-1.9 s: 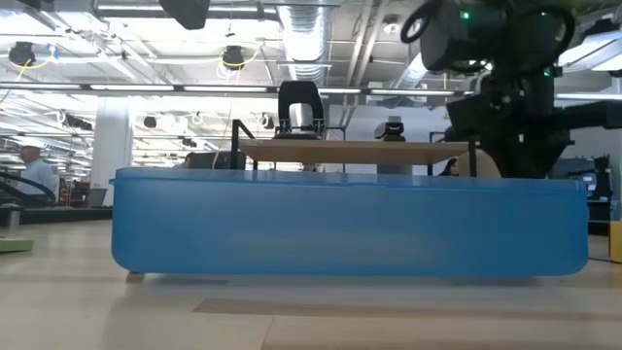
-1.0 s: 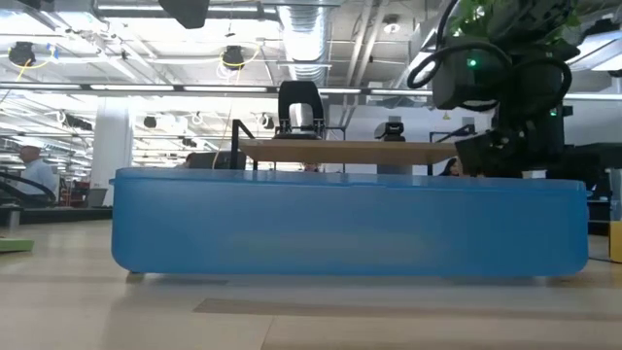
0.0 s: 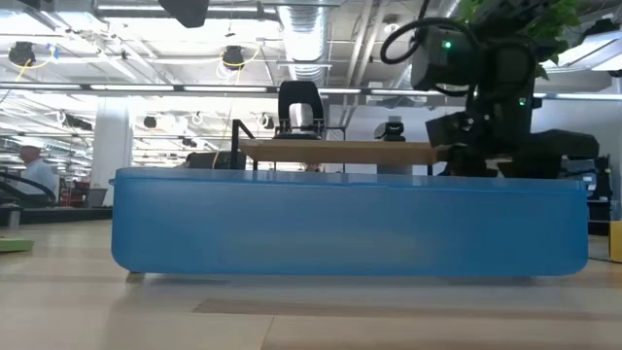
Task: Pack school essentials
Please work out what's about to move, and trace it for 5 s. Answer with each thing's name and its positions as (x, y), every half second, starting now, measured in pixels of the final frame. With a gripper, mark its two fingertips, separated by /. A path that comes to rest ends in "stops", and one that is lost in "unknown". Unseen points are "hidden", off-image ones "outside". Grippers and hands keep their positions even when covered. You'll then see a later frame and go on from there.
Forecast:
robot's right gripper: (507, 231)/(472, 221) (486, 224)/(452, 212) (485, 249)/(448, 234) (472, 247)/(457, 241) (471, 232)/(456, 227) (478, 217)/(472, 216) (474, 217)/(454, 212) (468, 217)/(443, 211) (461, 220)/(437, 214) (467, 247)/(452, 243) (459, 217)/(455, 216)

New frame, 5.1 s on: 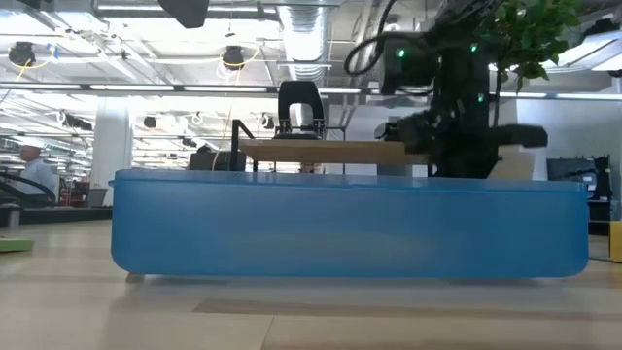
translucent blue pencil box: (350, 225) (350, 225) (350, 225) (346, 234) (343, 239) stops
red and gray scissors: hidden (448, 152) (371, 56) (252, 140) (181, 190) stops
robot's right gripper: (462, 210)/(458, 209) (438, 140)/(435, 140) outside (315, 127)/(314, 127) (326, 19)/(326, 19) outside outside outside outside stops

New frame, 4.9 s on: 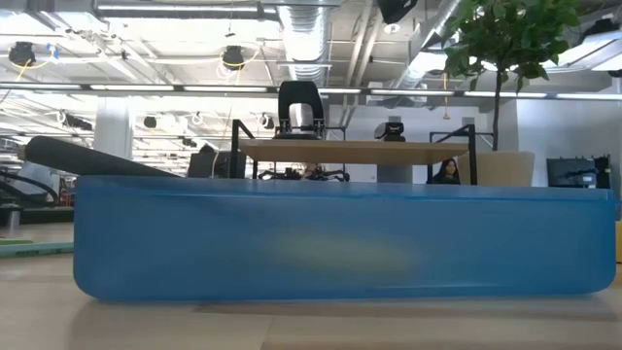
translucent blue pencil box: (343, 239) (343, 239) (343, 239) (343, 239) (343, 239) (339, 239) (320, 240) stops
red and gray scissors: (185, 191) (185, 191) (185, 191) (185, 191) (185, 191) (191, 200) (225, 242) (238, 251) stops
robot's left gripper: outside outside outside (108, 79)/(44, 43) (178, 160)/(140, 139) (159, 170)/(126, 152) (183, 205)/(154, 194) (246, 64)/(233, 47) outside outside (180, 27)/(173, 10)

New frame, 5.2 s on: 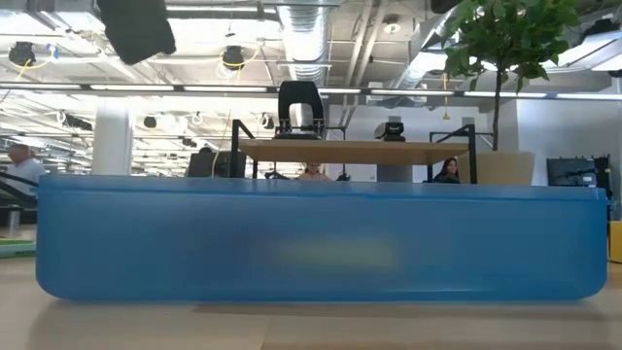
robot's left gripper: (170, 51)/(164, 36) (125, 97)/(121, 86) (100, 163)/(93, 155) (128, 169)/(121, 159) (140, 144)/(133, 132) (146, 137)/(139, 128) (130, 177)/(117, 173) (134, 183)/(111, 178) (117, 227)/(87, 232) (111, 253)/(83, 261) (105, 256)/(93, 261)

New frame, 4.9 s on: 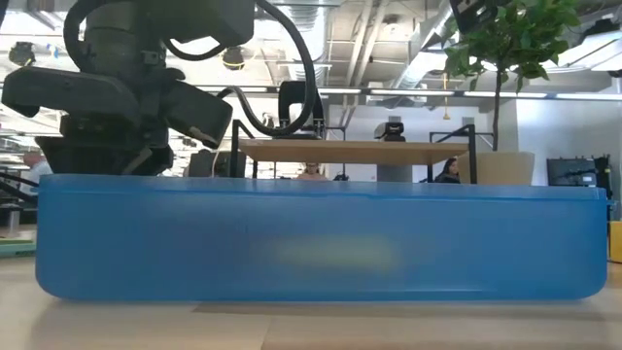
teal pencil: (68, 248) (78, 244) hidden hidden hidden (191, 142) (208, 92) (257, 88) (314, 170) hidden hidden
green folder: (14, 245) (14, 236) (16, 234) (18, 231) (18, 222) (18, 230) stops
robot's left gripper: (108, 255)/(90, 261) (107, 257)/(107, 257) (141, 251)/(141, 251) (162, 229)/(162, 229) (173, 211)/(173, 211) (196, 143)/(196, 143) (218, 89)/(218, 89) (266, 96)/(266, 96) (315, 187)/(315, 187) (308, 197)/(306, 192) (332, 75)/(329, 57)

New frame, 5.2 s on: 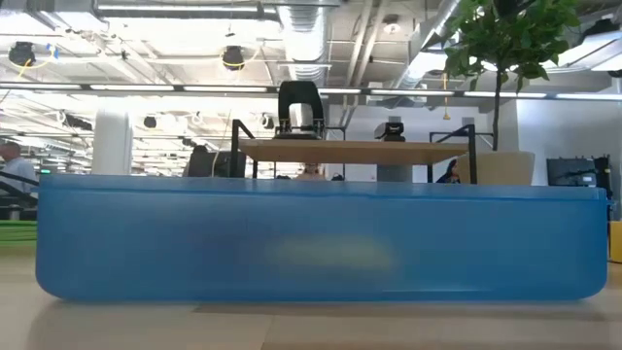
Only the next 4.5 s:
robot's right gripper: outside outside (480, 4)/(480, 4) (496, 39)/(491, 48) (524, 121)/(516, 126) (532, 142)/(516, 151) (518, 150)/(499, 161) (525, 165)/(506, 174) stops

